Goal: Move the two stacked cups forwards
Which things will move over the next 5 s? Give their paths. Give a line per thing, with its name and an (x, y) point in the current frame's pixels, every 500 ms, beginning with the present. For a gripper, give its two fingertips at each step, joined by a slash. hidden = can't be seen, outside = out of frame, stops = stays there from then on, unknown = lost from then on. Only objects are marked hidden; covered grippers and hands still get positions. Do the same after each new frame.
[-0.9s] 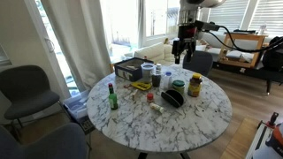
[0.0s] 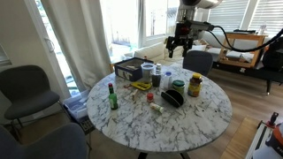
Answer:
two stacked translucent plastic cups: (147, 72) (147, 72) (147, 72) (147, 72) (147, 72) (146, 72) (146, 72) (147, 72) (147, 70) (147, 59) (149, 47)
gripper: (184, 57)/(171, 58) (167, 57)/(155, 57) (164, 60)/(153, 62) (164, 62)/(153, 62) (164, 67)/(153, 67) (163, 63)/(152, 61) (159, 67)/(150, 65) (156, 68)/(153, 67) (154, 66)/(153, 66) (154, 53)/(154, 53) (156, 38)/(155, 38)

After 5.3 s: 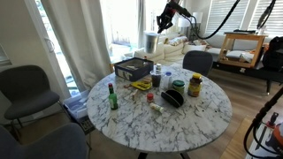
two stacked translucent plastic cups: (151, 42) (150, 42) (150, 42) (150, 46) (153, 65) (156, 85) (154, 101) (150, 109) (149, 108) (147, 105) (148, 108)
gripper: (160, 34)/(159, 34) (172, 35)/(172, 35) (170, 34)/(169, 34) (158, 33)/(158, 32) (176, 61)/(175, 61) (175, 65)/(174, 65) (160, 87)/(159, 88) (158, 96)/(157, 96) (157, 96)/(157, 96) (155, 91)/(154, 91) (154, 94)/(154, 94)

